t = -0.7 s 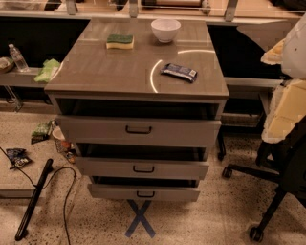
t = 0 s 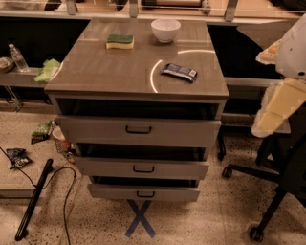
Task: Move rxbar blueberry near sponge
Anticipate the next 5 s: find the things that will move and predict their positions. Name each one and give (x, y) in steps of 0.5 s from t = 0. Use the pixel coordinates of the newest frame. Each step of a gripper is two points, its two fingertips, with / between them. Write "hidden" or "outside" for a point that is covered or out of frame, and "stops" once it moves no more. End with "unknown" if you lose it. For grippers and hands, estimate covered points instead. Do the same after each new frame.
blue rxbar snack bar: (179, 73) (179, 73) (179, 73) (179, 73) (179, 73) (179, 73) (179, 73) (178, 73) (179, 72) (178, 67) (174, 56)
robot gripper: (258, 133)/(258, 58) (231, 108)/(242, 50) (204, 84)/(227, 43) (202, 83)/(225, 43) (193, 81)/(219, 46) (183, 80)/(208, 50) (174, 79)/(198, 55) (174, 78)/(187, 63) (175, 74)/(183, 65) (174, 69)/(179, 62) (170, 58)/(175, 51)

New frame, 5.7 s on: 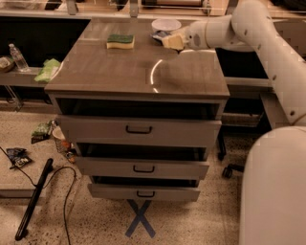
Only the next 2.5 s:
blue rxbar snack bar: (168, 42) (155, 32) (139, 36) (136, 39) (132, 40) (134, 49)
robot gripper: (164, 43)/(170, 36) (151, 32)/(157, 27) (135, 35)/(141, 31) (132, 38)/(138, 33) (126, 39)/(136, 32) (125, 37)/(142, 28)

